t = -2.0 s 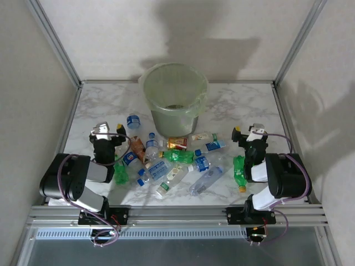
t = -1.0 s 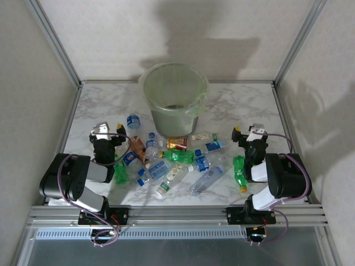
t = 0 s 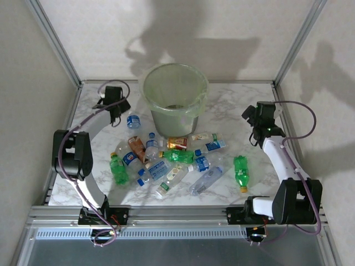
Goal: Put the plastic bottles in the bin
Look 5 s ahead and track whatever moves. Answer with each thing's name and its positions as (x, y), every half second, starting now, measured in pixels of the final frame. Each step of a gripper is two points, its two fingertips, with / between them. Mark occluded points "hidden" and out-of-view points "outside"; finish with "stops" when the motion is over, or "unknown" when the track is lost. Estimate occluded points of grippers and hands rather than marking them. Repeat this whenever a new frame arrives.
clear water bottle with light blue label: (134, 124) (134, 124) (134, 124) (136, 104) (138, 78) (150, 62) (180, 83) (178, 96) hidden hidden hidden
robot's left gripper: (112, 111)/(124, 104) (121, 122)/(134, 115) (127, 127)/(139, 122) (127, 126)/(137, 122) (114, 102)/(124, 96) (150, 56)/(167, 59) (172, 72)/(187, 77) (167, 70)/(187, 74) (141, 75)/(160, 77) (147, 90)/(163, 90) (146, 93)/(163, 93)
robot's right gripper: (251, 112)/(266, 125) (244, 118)/(260, 131) (242, 118)/(258, 129) (234, 117)/(249, 127) (231, 105)/(247, 115) (220, 94)/(237, 102) (233, 112)/(251, 123) (235, 138)/(253, 149) (234, 157)/(250, 167) (234, 162)/(248, 171) (236, 162)/(246, 169)

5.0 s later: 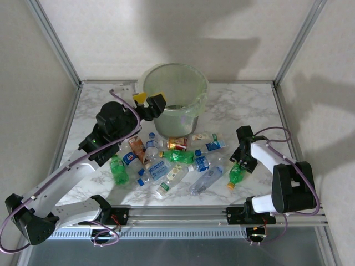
green bottle with yellow cap: (238, 171) (239, 160) (224, 106) (188, 83) (179, 89) (178, 102) (177, 108) stops
green bottle with yellow cap: (119, 170) (119, 170) (119, 170) (119, 170) (119, 170) (119, 170) (119, 170) (119, 170) (120, 170) (119, 170) (120, 156)
robot's left gripper: (146, 93)/(163, 93) (143, 94)/(159, 93) (141, 94)/(155, 92) (135, 96)/(147, 91) (116, 103)/(128, 94) (113, 115)/(125, 106) (106, 142)/(118, 132) (108, 166)/(119, 157) (109, 173)/(121, 163) (112, 176)/(123, 166) (112, 168)/(121, 159)
robot's right gripper: (236, 162)/(246, 169) (239, 147)/(249, 155) (226, 87)/(235, 94) (182, 58)/(192, 64) (166, 79)/(180, 84) (166, 76)/(182, 80) (191, 93)/(210, 97) (199, 106)/(218, 112) stops

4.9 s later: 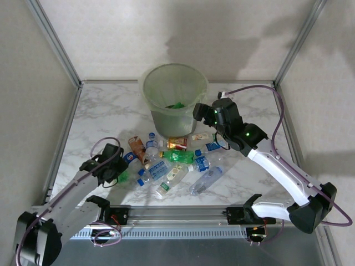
green bottle with yellow cap: (119, 167) (125, 112) (150, 60) (169, 73) (169, 80) (173, 101) (175, 110) stops
clear bluish unlabelled bottle: (207, 180) (207, 180) (207, 180) (207, 180) (207, 180) (207, 180) (207, 180) (208, 180) (209, 180) (210, 180) (210, 172)
robot's left gripper: (113, 173)/(122, 165) (120, 119)/(131, 114) (144, 67)/(158, 67) (163, 78)/(176, 78) (162, 84)/(175, 84) (162, 87)/(178, 87) (140, 71)/(159, 69) (135, 93)/(152, 90) (134, 97)/(151, 95) (135, 100)/(151, 97) (135, 101)/(151, 98)
robot's right gripper: (199, 108)/(218, 113) (181, 99)/(198, 101) (194, 88)/(213, 94) (223, 125)/(240, 135) (224, 132)/(241, 143) (222, 141)/(237, 151) (212, 158)/(228, 168) (206, 171)/(222, 181) (204, 173)/(218, 182) (206, 174)/(218, 182) (208, 173)/(218, 180)

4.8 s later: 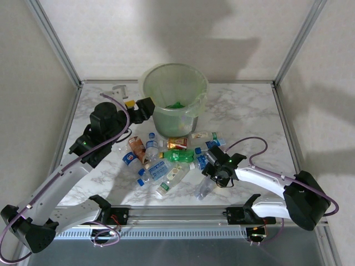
clear bluish unlabelled bottle: (210, 181) (210, 158) (211, 136) (208, 115) (191, 96) (178, 85) (179, 101) (180, 107) stops
robot's left gripper: (135, 101)/(151, 98) (135, 103)/(151, 99) (135, 103)/(151, 99) (136, 104)/(151, 100) (136, 104)/(150, 100) (135, 106)/(150, 101) (134, 108)/(148, 103) (126, 114)/(140, 107) (118, 138)/(131, 129) (117, 156)/(129, 146) (119, 160)/(130, 151)
robot's right gripper: (207, 174)/(217, 181) (213, 170)/(222, 176) (215, 142)/(225, 150) (206, 100)/(216, 106) (183, 67)/(195, 72) (173, 75)/(185, 79) (170, 80)/(185, 84) (190, 79)/(206, 84) (196, 109)/(213, 113) (192, 111)/(209, 114) (188, 114)/(204, 116)

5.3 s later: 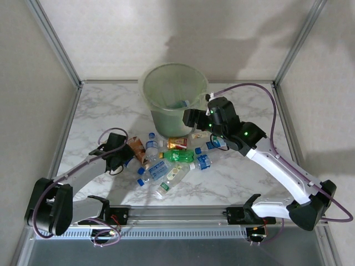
clear Pepsi bottle with blue cap: (128, 159) (126, 160) (124, 148) (126, 119) (130, 109) (132, 107) (135, 104) (150, 94) (165, 83) (174, 91) (176, 106)
brown coffee bottle: (139, 151) (139, 153) (135, 155) (129, 156) (133, 155) (137, 154) stops
robot's left gripper: (118, 162)/(129, 152) (118, 162)/(127, 154) (116, 149)/(124, 141) (119, 116)/(125, 108) (125, 106)/(129, 97) (127, 102)/(131, 94) (128, 103)/(132, 94) (116, 94)/(126, 83) (113, 107)/(124, 95) (114, 117)/(125, 105) (115, 125)/(126, 113)
robot's right gripper: (186, 115)/(203, 117) (185, 115)/(201, 117) (180, 117)/(197, 118) (153, 127)/(171, 124) (143, 131)/(154, 127) (140, 130)/(148, 127) (140, 128)/(145, 127) (156, 99)/(162, 99) (169, 93)/(174, 94) (166, 83)/(177, 86) (182, 93)/(198, 97)

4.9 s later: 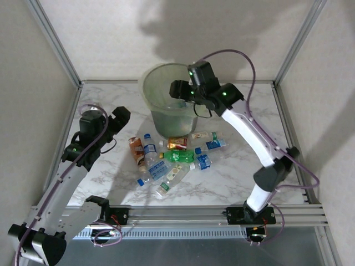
blue-labelled bottle with white cap: (207, 161) (207, 161) (207, 161) (208, 162) (210, 163) (212, 162) (218, 154) (215, 135) (200, 99) (187, 73) (183, 84)
robot's left gripper: (115, 122)/(126, 111) (115, 127)/(126, 115) (116, 128)/(126, 116) (117, 128)/(127, 117) stops
robot's right gripper: (174, 90)/(188, 93) (213, 118)/(231, 126) (210, 147)/(225, 157) (206, 153)/(220, 164) (204, 155)/(217, 165) (209, 156)/(220, 165) (213, 154)/(223, 163) (221, 118)/(231, 126) (207, 67)/(219, 73) (181, 64)/(191, 68) (177, 71)/(190, 76)

